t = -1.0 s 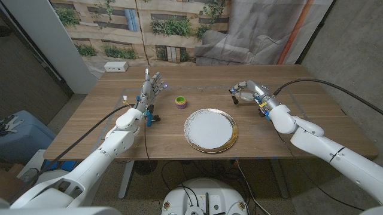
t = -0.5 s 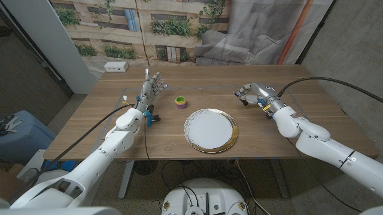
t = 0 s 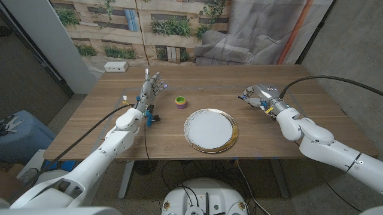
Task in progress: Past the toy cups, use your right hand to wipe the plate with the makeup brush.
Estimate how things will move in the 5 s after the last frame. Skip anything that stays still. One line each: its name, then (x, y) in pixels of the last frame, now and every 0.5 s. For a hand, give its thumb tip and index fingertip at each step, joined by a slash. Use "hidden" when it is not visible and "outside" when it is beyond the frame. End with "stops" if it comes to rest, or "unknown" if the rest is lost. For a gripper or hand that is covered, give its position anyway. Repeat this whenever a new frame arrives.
black makeup brush: (247, 101) (251, 103) (253, 106) (252, 109) (251, 112) stops
right robot hand: (243, 99)/(242, 97) (246, 103)/(245, 101) (247, 107)/(246, 106) (247, 109)/(246, 108) (246, 111)/(244, 109) (245, 112)/(244, 110) (245, 113)/(243, 109) (244, 115)/(242, 107) (242, 113)/(242, 102) (238, 106)/(241, 97) (238, 99)/(242, 90)

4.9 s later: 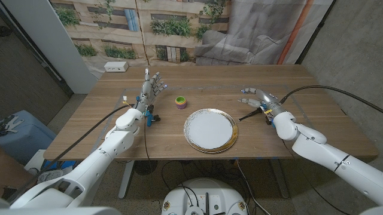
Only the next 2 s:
right robot hand: (238, 101)/(242, 91) (239, 92)/(243, 86) (241, 88)/(245, 81) (245, 87)/(247, 77) (248, 86)/(249, 74)

